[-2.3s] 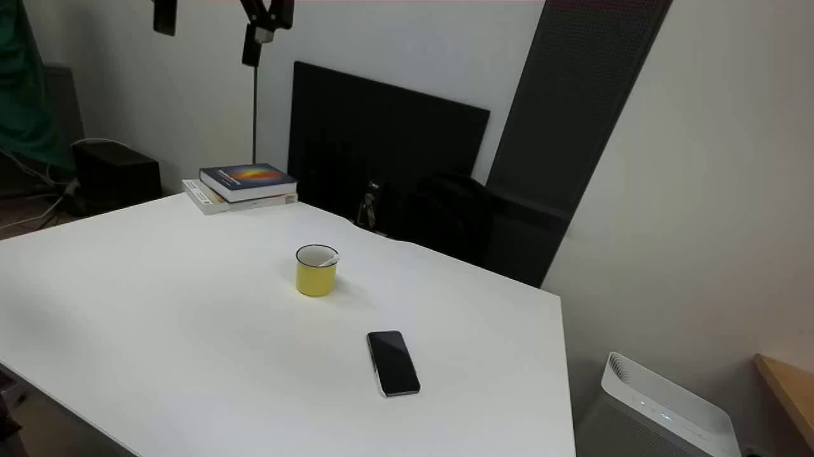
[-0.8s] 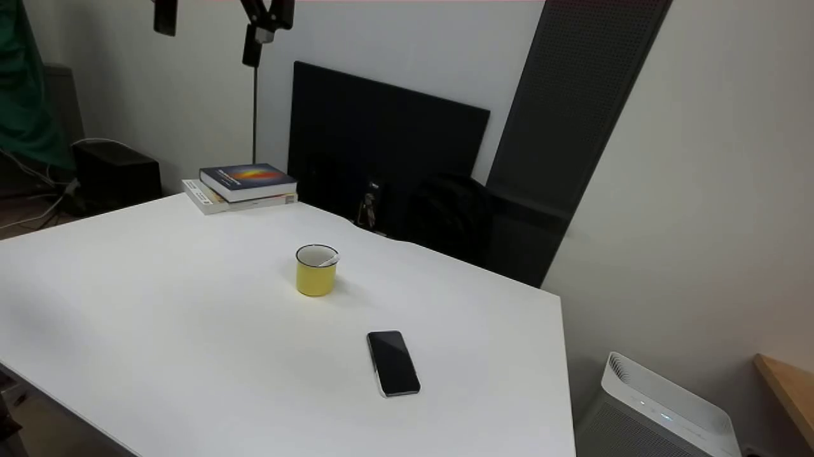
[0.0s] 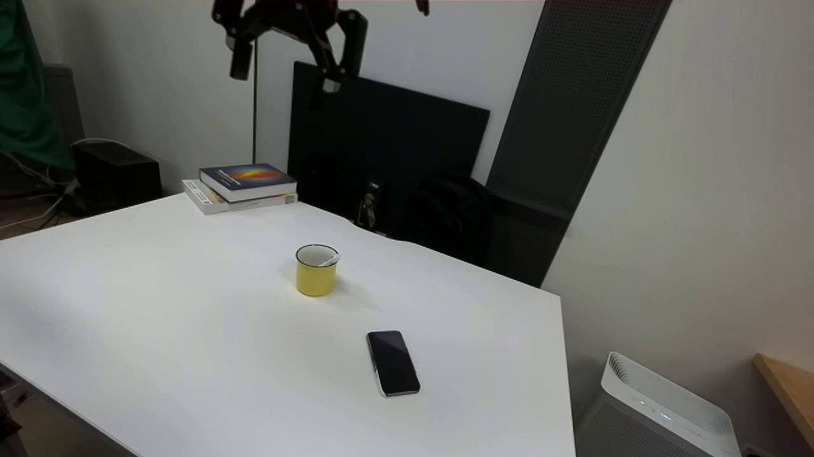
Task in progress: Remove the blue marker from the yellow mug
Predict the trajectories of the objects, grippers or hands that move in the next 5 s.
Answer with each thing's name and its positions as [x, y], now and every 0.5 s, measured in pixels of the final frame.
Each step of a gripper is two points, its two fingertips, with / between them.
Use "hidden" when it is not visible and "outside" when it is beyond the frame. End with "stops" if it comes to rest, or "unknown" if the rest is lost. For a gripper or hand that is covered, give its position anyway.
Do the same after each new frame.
black two-finger gripper: [238, 79]/[315, 109] [303, 119]/[371, 147] [369, 160]/[426, 184] [378, 169]/[434, 192] [383, 173]/[438, 196] [384, 173]/[439, 196] [370, 182]/[422, 203] [356, 205]/[403, 228] [347, 227]/[387, 252] [336, 229]/[371, 254] [333, 229]/[366, 256]

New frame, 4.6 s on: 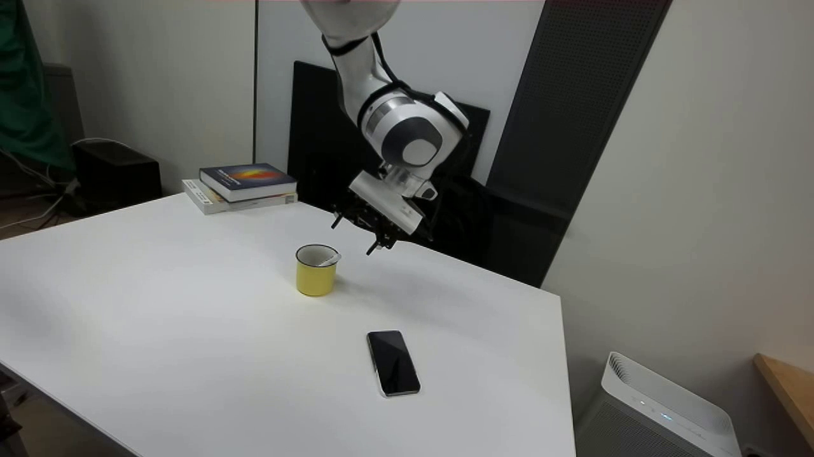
white marker with blue cap: [320, 267] [320, 267] [320, 267] [320, 267] [320, 267] [320, 267] [320, 266] [319, 256] [318, 234] [320, 227] [321, 243]
black two-finger gripper: [333, 228]/[368, 254] [333, 229]/[365, 257] [332, 231]/[361, 262] [328, 235]/[355, 267] [323, 237]/[348, 270] [322, 247]/[339, 268] [325, 254]/[333, 264] [324, 246]/[331, 254] [324, 221]/[330, 229] [327, 212]/[334, 220] [329, 225]/[337, 233]

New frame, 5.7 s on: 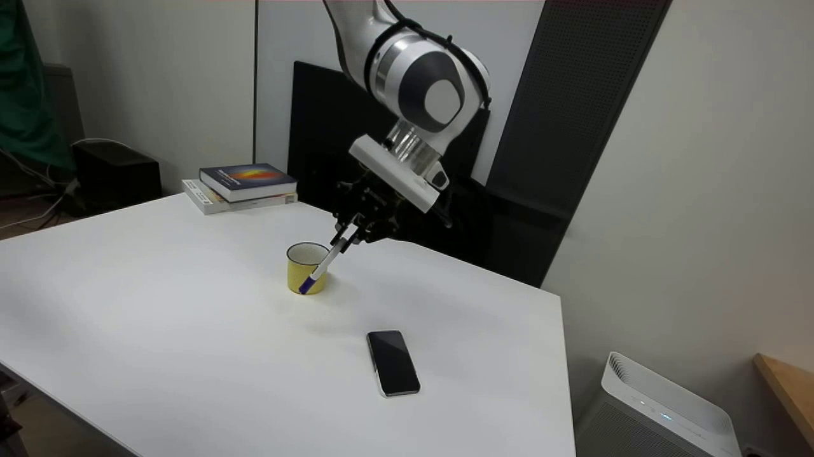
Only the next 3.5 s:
white marker with blue cap: [323, 267] [319, 301] [313, 318] [310, 329] [328, 356] [337, 359] [328, 358] [320, 357]
black two-finger gripper: [332, 245]/[342, 253] [326, 283]/[336, 291] [321, 297]/[331, 305] [321, 304]/[331, 312] [336, 327]/[347, 332] [343, 331]/[355, 336] [339, 332]/[362, 339] [333, 323]/[373, 334]

